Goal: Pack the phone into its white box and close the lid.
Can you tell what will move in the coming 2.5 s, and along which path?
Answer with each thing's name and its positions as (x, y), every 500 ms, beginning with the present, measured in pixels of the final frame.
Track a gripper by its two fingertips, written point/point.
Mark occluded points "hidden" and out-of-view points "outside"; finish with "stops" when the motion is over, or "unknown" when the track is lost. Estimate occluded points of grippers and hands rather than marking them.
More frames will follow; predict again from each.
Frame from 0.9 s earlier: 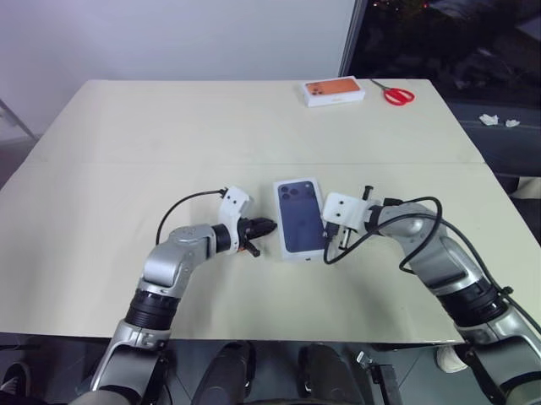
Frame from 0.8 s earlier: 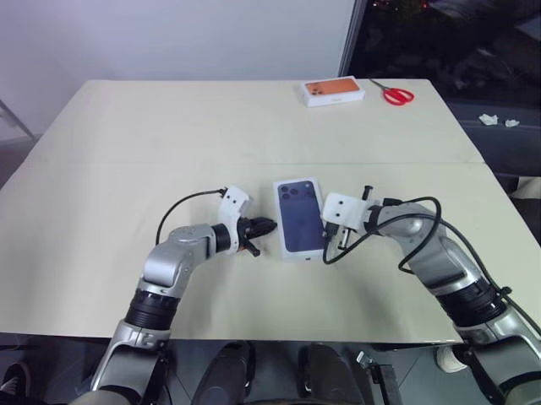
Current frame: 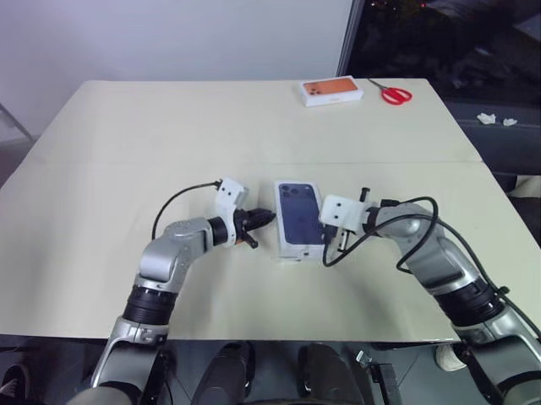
left gripper: (276, 213)/(275, 217) (272, 221)/(271, 224) (269, 210)/(268, 213) (275, 205)/(274, 208) (281, 199)/(280, 202) (284, 197)/(282, 200)
right gripper: (320, 219)/(321, 224) (326, 219)/(327, 224) (330, 211)/(330, 214) (322, 205)/(322, 209) (313, 199)/(314, 203) (310, 197)/(311, 200)

